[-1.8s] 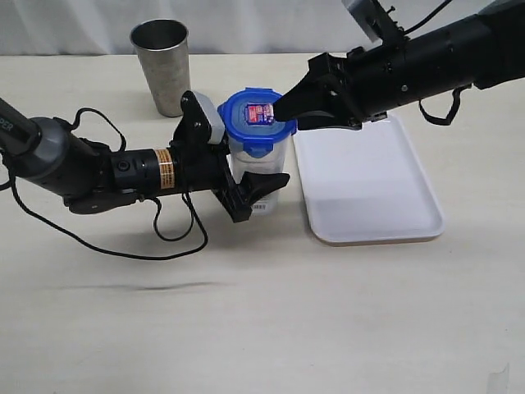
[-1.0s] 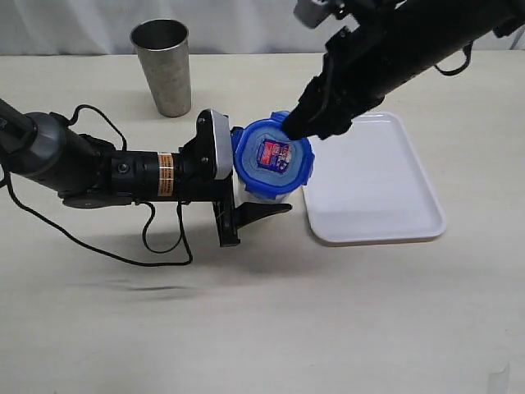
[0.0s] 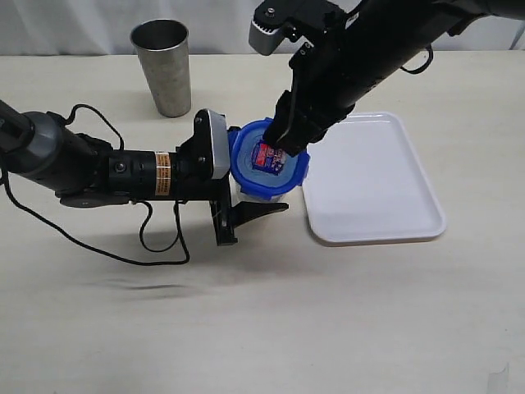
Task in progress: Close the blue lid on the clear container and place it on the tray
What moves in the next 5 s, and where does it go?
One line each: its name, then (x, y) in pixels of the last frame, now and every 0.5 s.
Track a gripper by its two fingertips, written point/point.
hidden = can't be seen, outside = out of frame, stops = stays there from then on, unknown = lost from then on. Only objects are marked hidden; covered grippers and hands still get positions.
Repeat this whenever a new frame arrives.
clear plastic container: (265, 178) (260, 183) (261, 181) (266, 176) (264, 179) (262, 169) (264, 167) (265, 167) (267, 166) (270, 168) (272, 171)
blue lid: (269, 158) (264, 171) (266, 164) (270, 141) (267, 138) (283, 132) (287, 133) (289, 135) (296, 140) (304, 147) (308, 152)
left gripper: (289, 206)/(281, 149) (283, 208)/(278, 149) (283, 206)/(277, 152) (290, 201)/(278, 156) (289, 200)/(277, 156) (283, 197)/(270, 151) (283, 198)/(271, 151) (281, 198)/(270, 151) (276, 198)/(266, 152) (274, 201)/(265, 154) (276, 204)/(269, 156)
right gripper: (277, 149)/(264, 138) (269, 161)/(257, 150) (283, 138)/(273, 125) (306, 104)/(298, 85) (291, 131)/(284, 110) (305, 138)/(292, 118) (308, 140)/(296, 121) (310, 141)/(297, 124) (308, 126)/(297, 110) (296, 110)/(289, 97) (287, 133)/(277, 123)

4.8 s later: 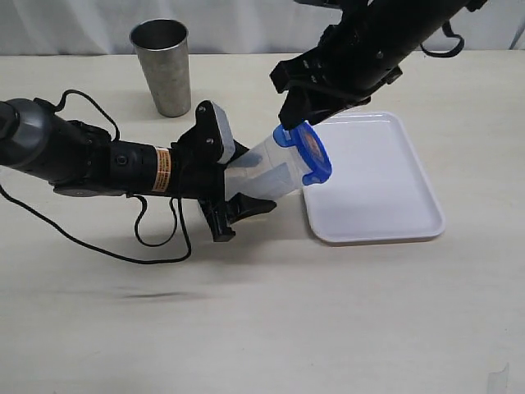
clear plastic container: (272, 171) (271, 172) (270, 173) (271, 169) (272, 168) (281, 163) (276, 167) (274, 169) stops
blue lid: (308, 152) (307, 153) (306, 155) (304, 144) (299, 137) (304, 123) (278, 126) (271, 129) stops
left gripper: (276, 204)/(269, 156) (275, 204)/(268, 156) (273, 204)/(267, 156) (278, 198)/(269, 150) (285, 198)/(275, 150) (299, 192)/(287, 143) (300, 191)/(288, 143) (298, 192)/(286, 145) stops
right gripper: (287, 128)/(281, 117) (287, 140)/(270, 131) (288, 151)/(260, 145) (279, 146)/(248, 141) (285, 88)/(268, 70) (344, 107)/(330, 94) (320, 117)/(314, 102) outside outside outside outside

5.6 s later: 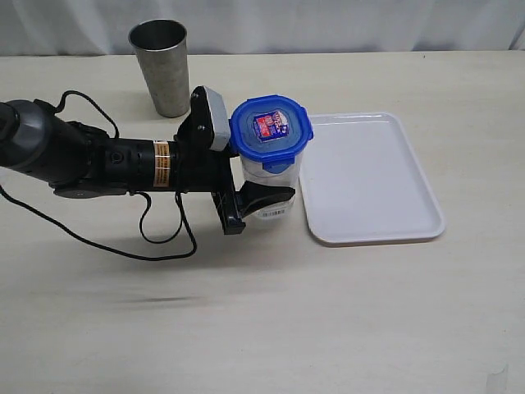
clear plastic container: (272, 169) (272, 169) (272, 168) (272, 168) (271, 167) (271, 166) (271, 166) (271, 166) (285, 150) (299, 135) (316, 100)
blue lid: (271, 129) (271, 128) (271, 127) (271, 127) (270, 126) (270, 125) (270, 125) (270, 125) (285, 109) (300, 94) (342, 94)
left gripper: (295, 191)/(285, 145) (295, 191)/(285, 145) (295, 190)/(285, 144) (295, 190)/(285, 144) (295, 189)/(285, 143) (295, 188)/(285, 142) (295, 188)/(285, 142) (295, 188)/(285, 142) (311, 173)/(298, 128) (326, 158)/(312, 113) (325, 126)/(325, 76)

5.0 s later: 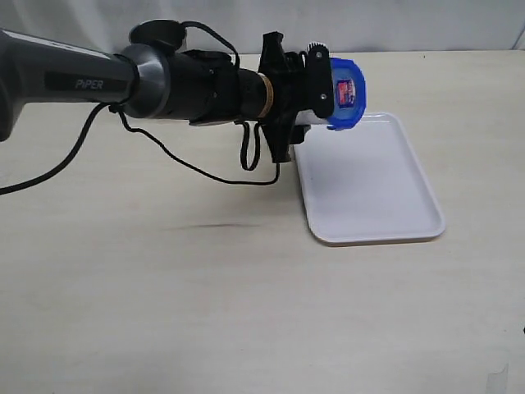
clear plastic container: (316, 100) (298, 91) (314, 80) (337, 92) (381, 122) (403, 123) (401, 111) (399, 100) (416, 154) (422, 158) (419, 161)
blue lid: (342, 94) (333, 115) (351, 121) (378, 133) (424, 144) (429, 108) (419, 85) (409, 61) (431, 111) (436, 113) (433, 115)
left gripper: (325, 126)/(325, 76) (324, 62)/(304, 91) (353, 40)/(320, 95) (374, 52)/(344, 106) (394, 84)/(379, 123) (404, 158)/(406, 103) (414, 139)/(406, 92) (423, 120)/(405, 81) (439, 177)/(424, 134) (445, 181)/(429, 138) (441, 186)/(425, 138)

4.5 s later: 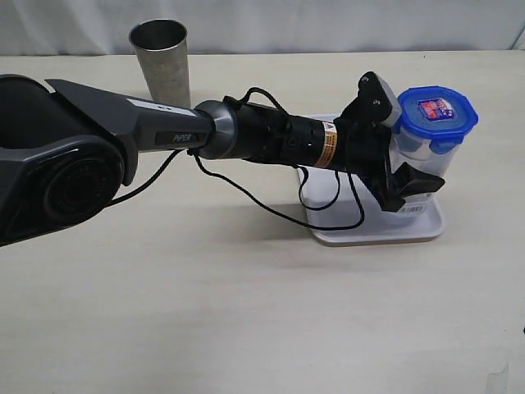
clear plastic container: (422, 158) (419, 161) (416, 163) (411, 164) stops
blue lid: (436, 113) (433, 115) (430, 117) stops
left gripper: (445, 181)/(429, 138) (441, 186)/(425, 138) (438, 190)/(421, 137) (421, 194)/(400, 141) (393, 193)/(365, 144) (378, 161)/(358, 129) (368, 104)/(362, 87) (363, 77)/(361, 52) outside outside outside

